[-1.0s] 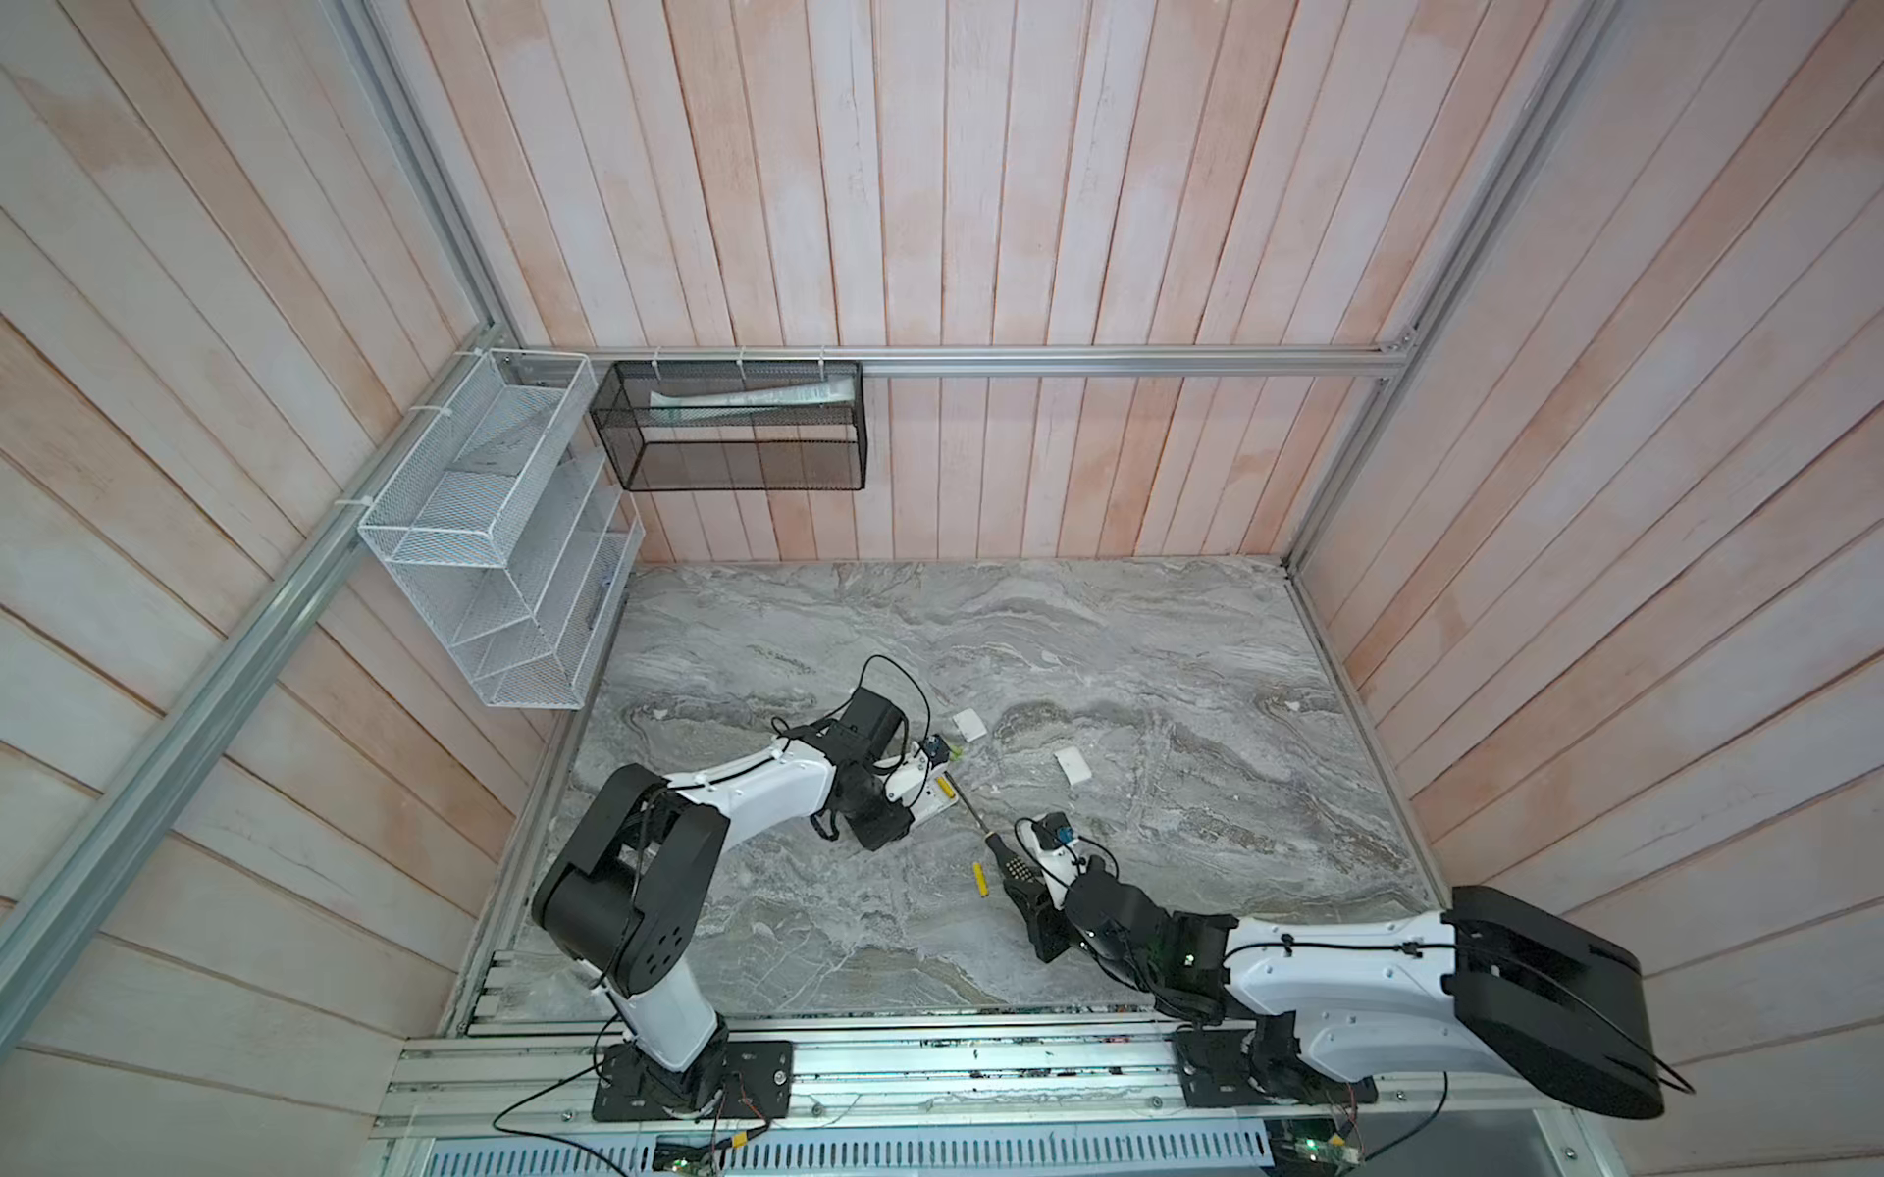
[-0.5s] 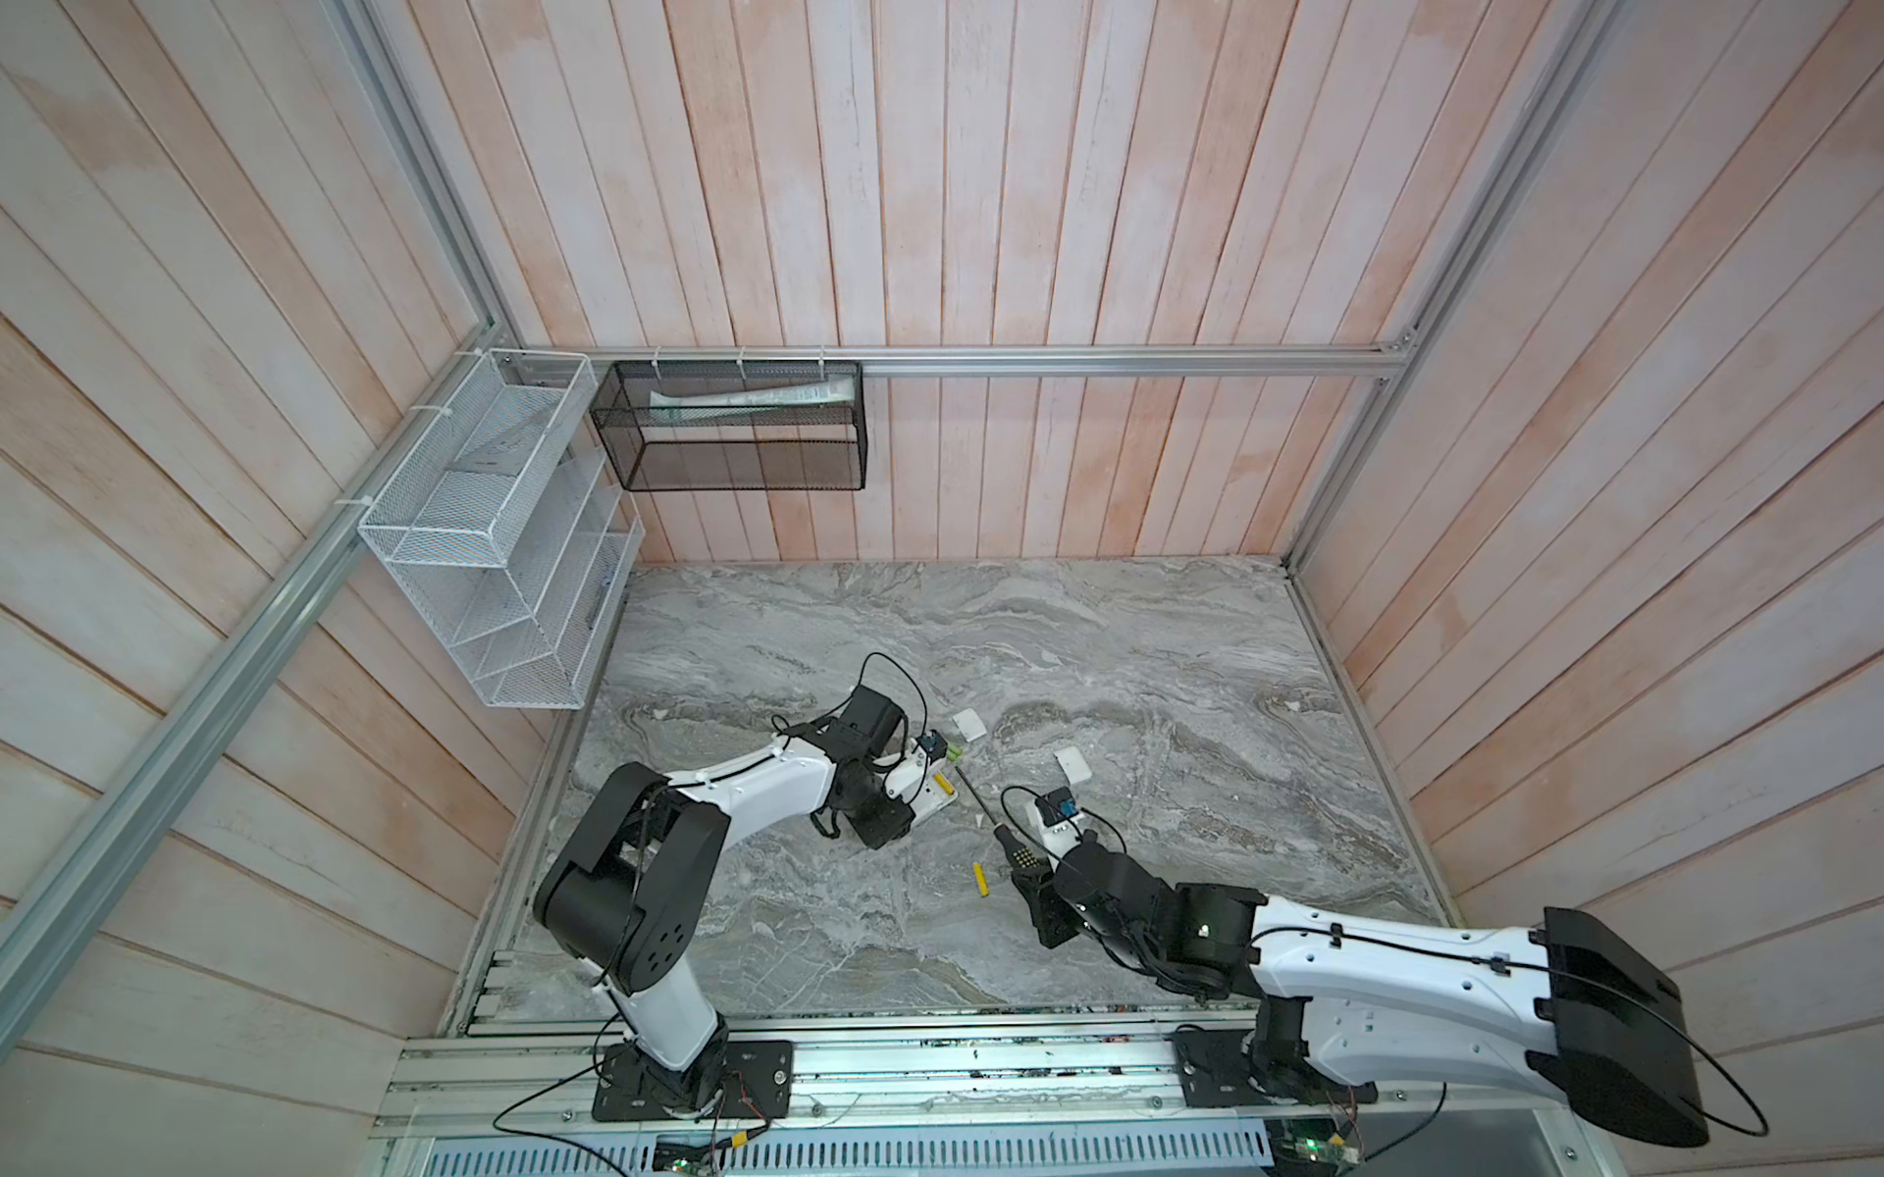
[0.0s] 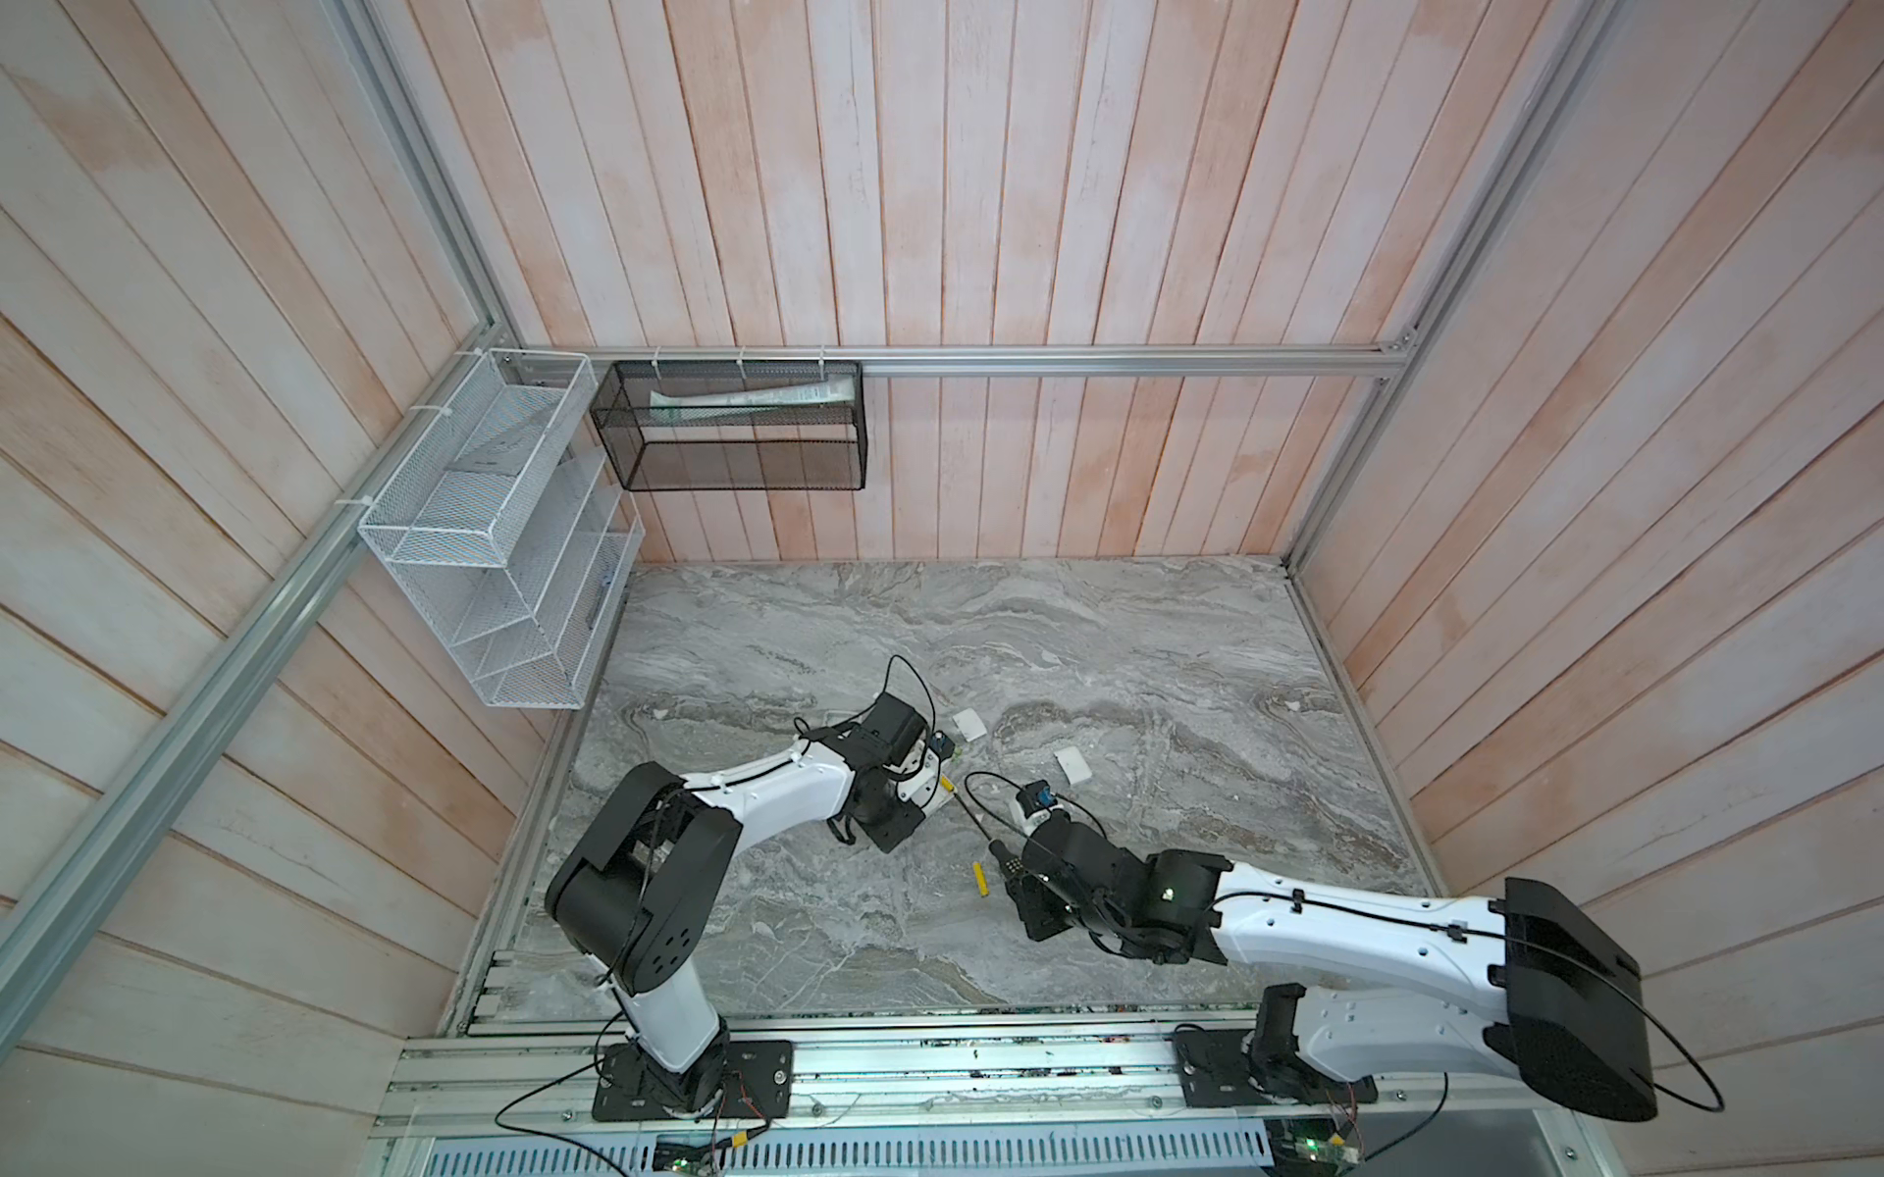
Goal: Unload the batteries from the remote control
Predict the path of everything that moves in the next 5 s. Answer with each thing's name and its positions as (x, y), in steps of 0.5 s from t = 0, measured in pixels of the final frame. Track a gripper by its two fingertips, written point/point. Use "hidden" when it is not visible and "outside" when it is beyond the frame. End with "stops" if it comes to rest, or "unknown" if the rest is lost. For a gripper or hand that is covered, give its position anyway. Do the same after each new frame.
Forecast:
screwdriver with black and yellow handle: (992, 836) (986, 834) (980, 833) (977, 834) (977, 835) (980, 836) (992, 834) (1018, 831) (1033, 830) stops
right gripper: (1004, 868)/(1018, 856) (994, 863)/(1010, 851) (984, 858)/(1001, 846) (979, 857)/(997, 845) (978, 859)/(996, 847) (980, 859)/(998, 847) (992, 861)/(1010, 849) (1018, 862)/(1036, 854) (1031, 862)/(1051, 856) (1020, 867)/(1051, 856) (1030, 852)/(1064, 829)

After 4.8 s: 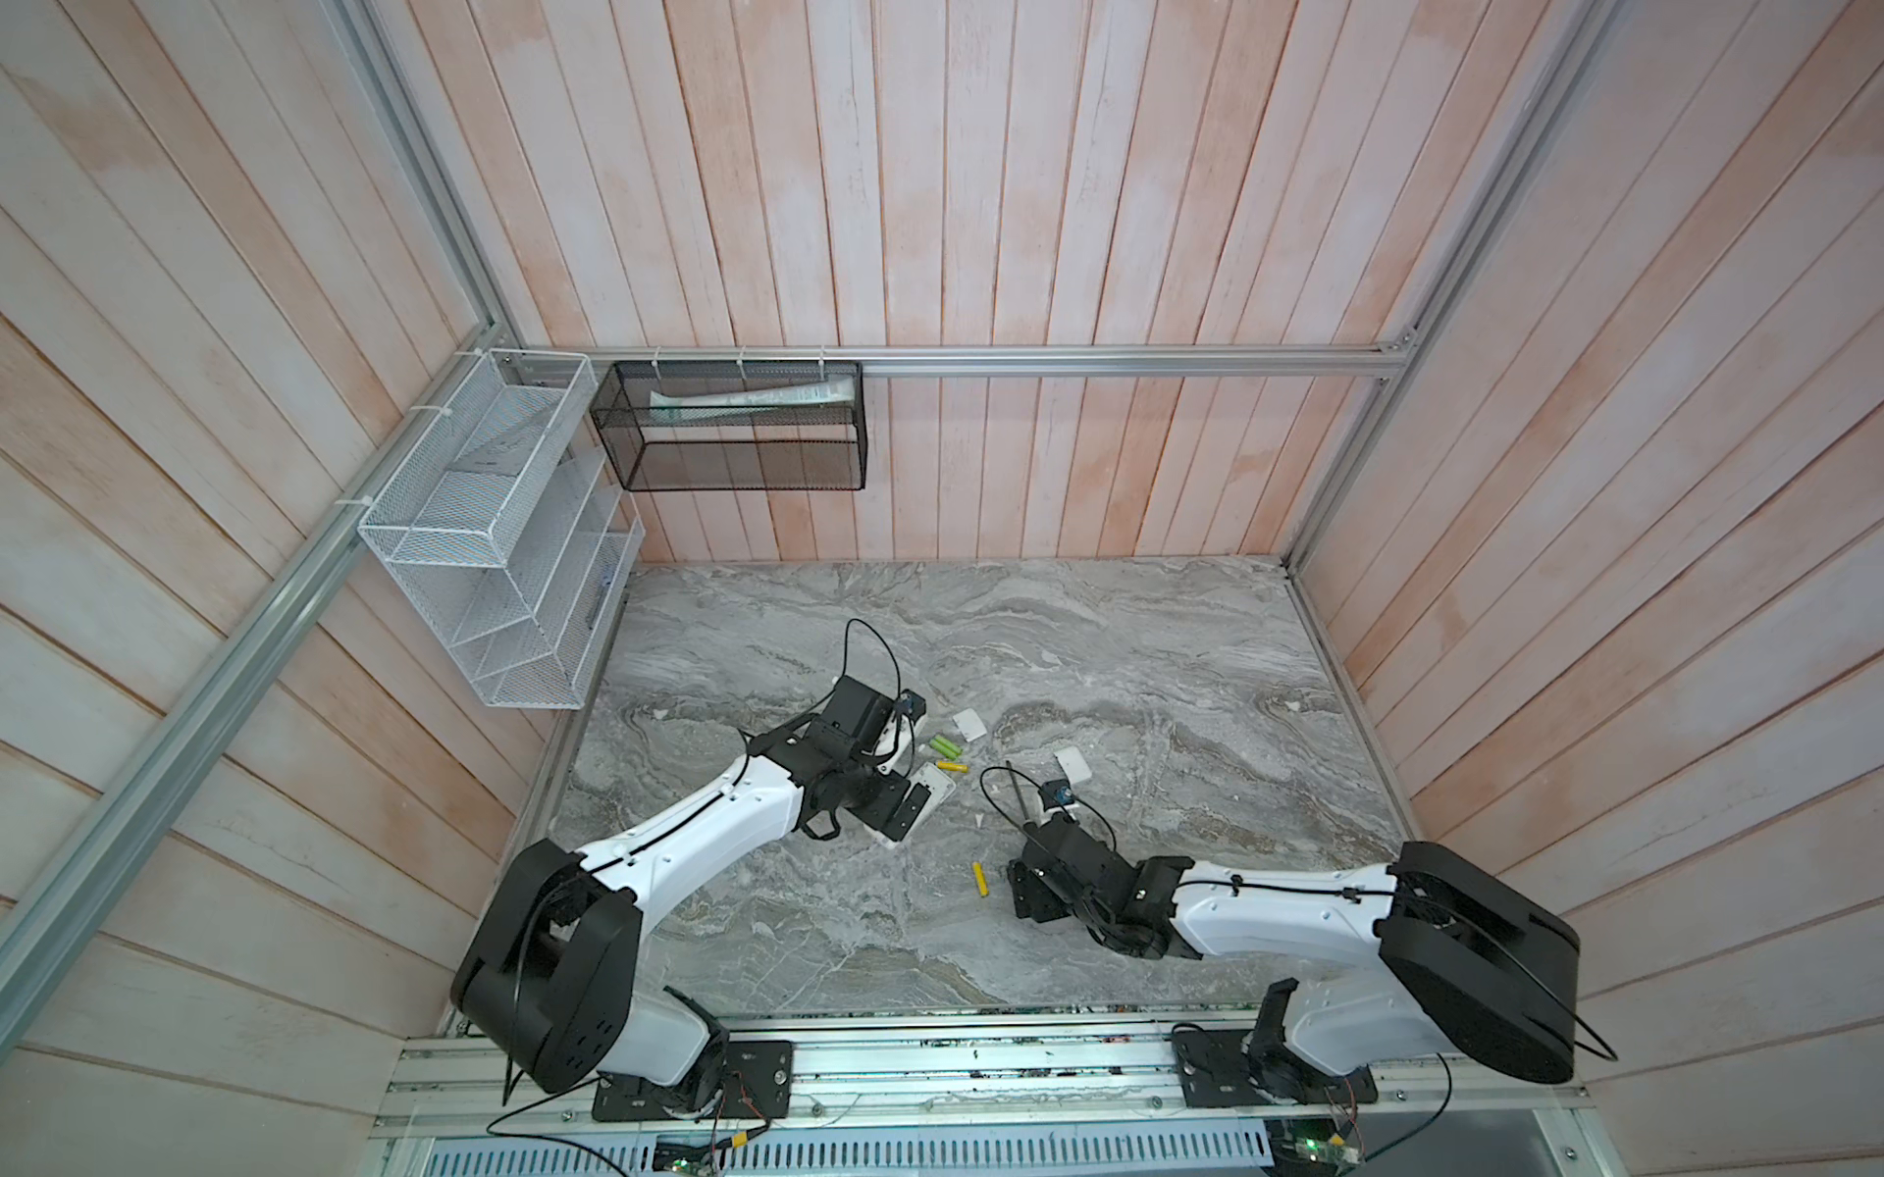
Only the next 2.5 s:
left gripper: (904, 833)/(927, 789) (829, 798)/(835, 746) (787, 781)/(785, 724) stops
right gripper: (1010, 871)/(1051, 856) (1071, 813)/(1089, 776) (1117, 780)/(1124, 729) (1146, 773)/(1154, 720) (1174, 766)/(1185, 711) (1189, 762)/(1201, 706)

